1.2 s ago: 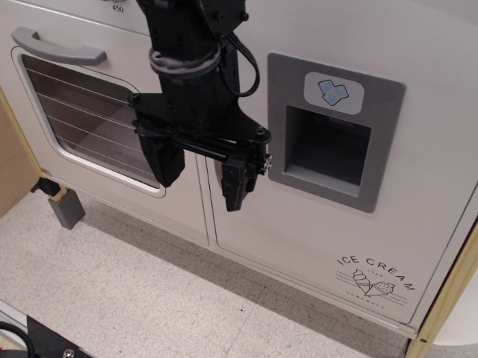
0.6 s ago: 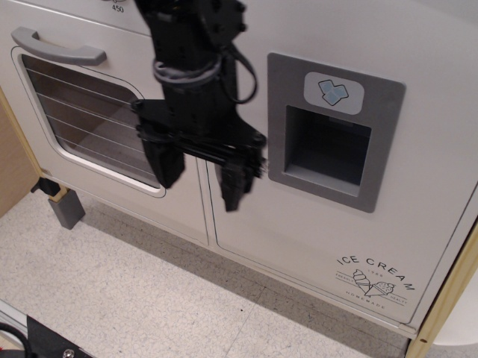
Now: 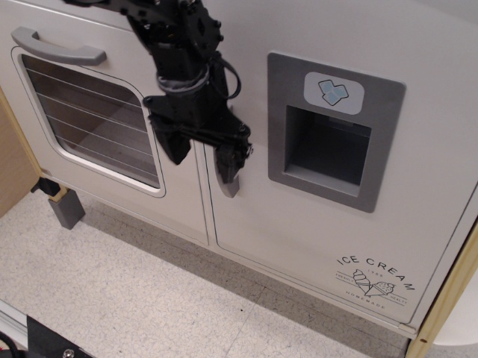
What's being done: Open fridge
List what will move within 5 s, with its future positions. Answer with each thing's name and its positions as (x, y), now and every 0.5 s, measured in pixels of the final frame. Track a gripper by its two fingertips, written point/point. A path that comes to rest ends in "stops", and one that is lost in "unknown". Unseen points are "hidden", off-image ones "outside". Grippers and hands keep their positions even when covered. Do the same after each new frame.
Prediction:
white toy fridge door: (329, 143) (329, 143) (329, 143) (325, 148) (319, 157) (317, 158) (319, 155) (320, 153) (320, 153) (315, 161) (311, 177)
black robot gripper: (178, 164)/(226, 183) (194, 154)/(236, 170) (209, 152)/(237, 162) (191, 169)/(220, 180) (162, 194)/(207, 213) (100, 175)/(156, 186) (64, 115)/(124, 113) (58, 63)/(120, 51) (113, 60)/(173, 46) (119, 80)/(179, 66) (105, 106)/(170, 94)

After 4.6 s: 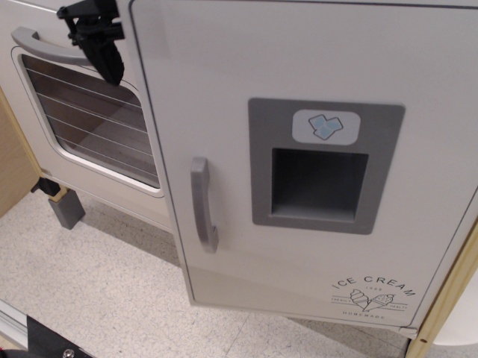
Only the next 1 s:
white toy fridge door: (314, 164) (312, 185) (317, 225)
black robot gripper: (116, 85)/(177, 72) (110, 109)/(176, 99) (138, 127)/(207, 122)

